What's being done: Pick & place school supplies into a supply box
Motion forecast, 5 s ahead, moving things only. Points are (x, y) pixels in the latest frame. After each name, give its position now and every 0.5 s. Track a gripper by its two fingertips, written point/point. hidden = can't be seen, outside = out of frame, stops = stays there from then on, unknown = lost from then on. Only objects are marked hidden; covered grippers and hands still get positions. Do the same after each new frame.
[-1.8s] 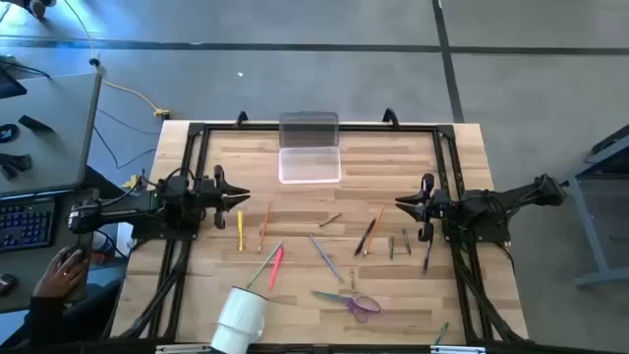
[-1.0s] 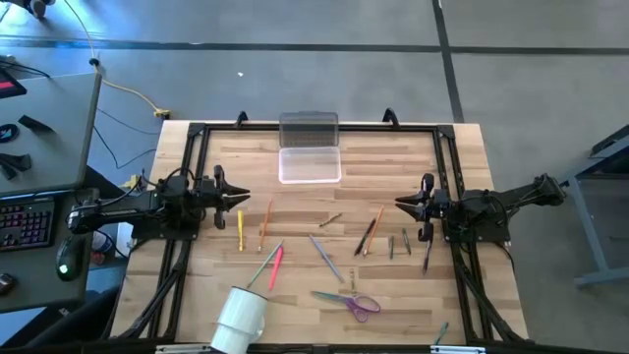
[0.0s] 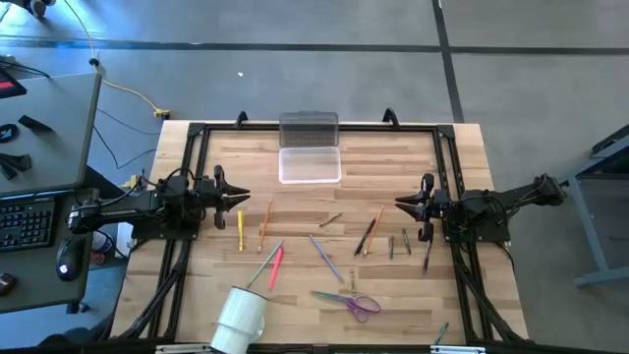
robot's left gripper: (249, 191)/(249, 196) (249, 191)/(249, 196) (249, 191)/(249, 196) (249, 191)/(249, 196) (249, 191)/(249, 196) (249, 189)/(249, 194) (249, 191)/(249, 196) (248, 186)/(249, 190) (247, 182)/(248, 186) (246, 178)/(247, 182) (237, 162)/(239, 165)
robot's right gripper: (395, 204)/(395, 200) (395, 204)/(395, 200) (395, 204)/(395, 200) (395, 204)/(395, 200) (395, 204)/(395, 200) (395, 204)/(395, 200) (395, 203)/(395, 200) (395, 204)/(395, 200) (399, 198)/(399, 195) (410, 183)/(411, 180) (398, 183)/(400, 177)

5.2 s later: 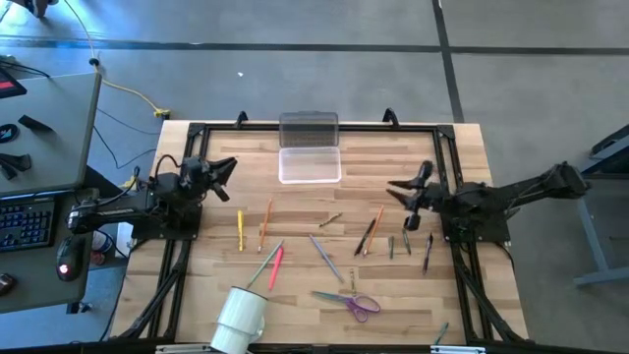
robot's left gripper: (233, 158)/(236, 161) (229, 153)/(231, 156) (229, 153)/(232, 156) (229, 154)/(232, 157) (230, 155)/(233, 158) (230, 155)/(233, 158) (231, 155)/(233, 159) (229, 153)/(232, 156) (231, 163)/(235, 166) (232, 203)/(236, 206) (240, 215)/(243, 218)
robot's right gripper: (384, 190)/(385, 184) (344, 208)/(344, 203) (328, 221)/(327, 217) (329, 225)/(327, 221) (322, 223)/(322, 222) (301, 167)/(301, 166) (307, 163)/(307, 160) (303, 165)/(304, 159) (289, 166)/(290, 159) (299, 158)/(300, 151) (308, 151)/(308, 144)

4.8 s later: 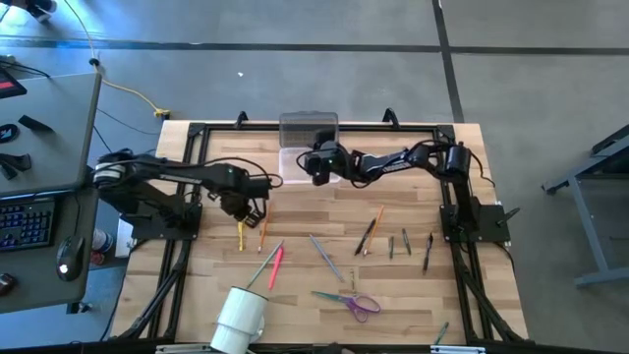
robot's left gripper: (238, 215)/(242, 218) (235, 213)/(239, 215) (236, 212)/(240, 215) (236, 209)/(240, 212) (240, 215)/(243, 219) (239, 215)/(243, 218) (236, 213)/(247, 220) (237, 223)/(247, 229) (240, 226)/(249, 232) (255, 217)/(260, 221) (257, 212)/(262, 216)

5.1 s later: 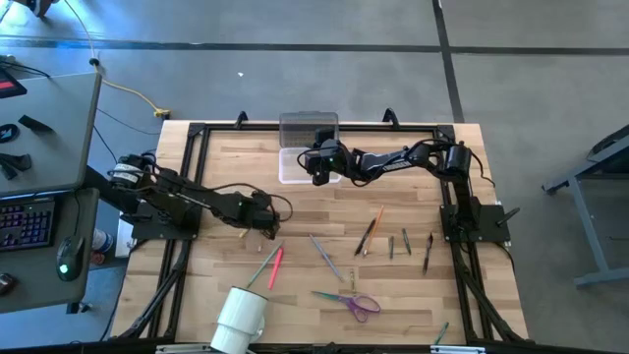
yellow marker: (253, 222) (255, 211) (254, 206) (272, 187) (290, 168) (300, 161) stops
robot's left gripper: (258, 211)/(263, 215) (266, 201)/(271, 206) (262, 197)/(266, 201) (276, 184)/(279, 190) (298, 153)/(301, 159) (292, 159)/(294, 165) (254, 138)/(258, 145) (240, 190)/(245, 193) (233, 213)/(238, 216) (229, 199)/(234, 203) (236, 211)/(240, 215)
robot's right gripper: (306, 152)/(306, 146) (305, 152)/(306, 146) (303, 149)/(305, 143) (330, 130)/(335, 125) (349, 139)/(355, 134) (341, 158)/(345, 151) (329, 174)/(332, 166) (339, 179)/(342, 172) (343, 172)/(347, 166) (324, 158)/(329, 152) (307, 171)/(309, 163)

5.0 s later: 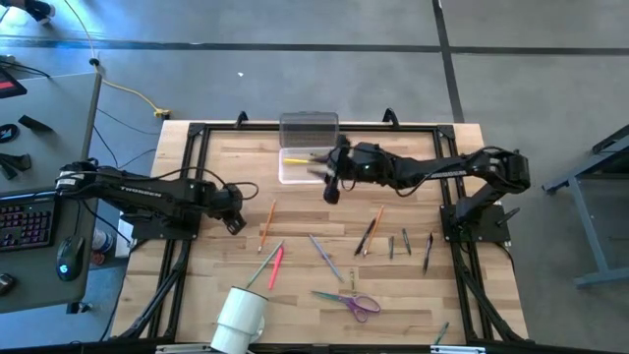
black pen: (428, 253) (428, 253) (428, 253) (428, 253) (428, 253) (431, 252) (428, 251) (425, 249) (422, 242) (395, 211) (353, 166)
robot's left gripper: (236, 211)/(240, 215) (242, 210)/(246, 214) (247, 202)/(252, 205) (254, 182)/(259, 185) (255, 178)/(260, 182) stops
robot's right gripper: (307, 171)/(309, 163) (302, 192)/(302, 184) (368, 221)/(372, 216) (413, 228)/(420, 226) (415, 253)/(422, 254) (419, 259)/(427, 260) (422, 261)/(430, 262) (418, 254)/(425, 255) (420, 250)/(420, 250) (404, 206)/(405, 206) (337, 150)/(338, 150)

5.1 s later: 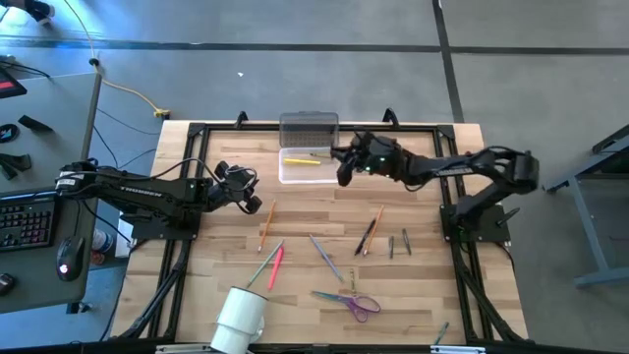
black pen: (344, 156) hidden hidden (310, 175) stops
robot's right gripper: (330, 151)/(330, 151) (322, 166)/(322, 165) (320, 171)/(321, 168) (324, 172)/(326, 166) (381, 225)/(385, 220) (410, 236)/(415, 233) (400, 229)/(405, 228) (396, 240)/(400, 238) (403, 234)/(407, 232) (402, 235)/(406, 233) (402, 229)/(406, 227)

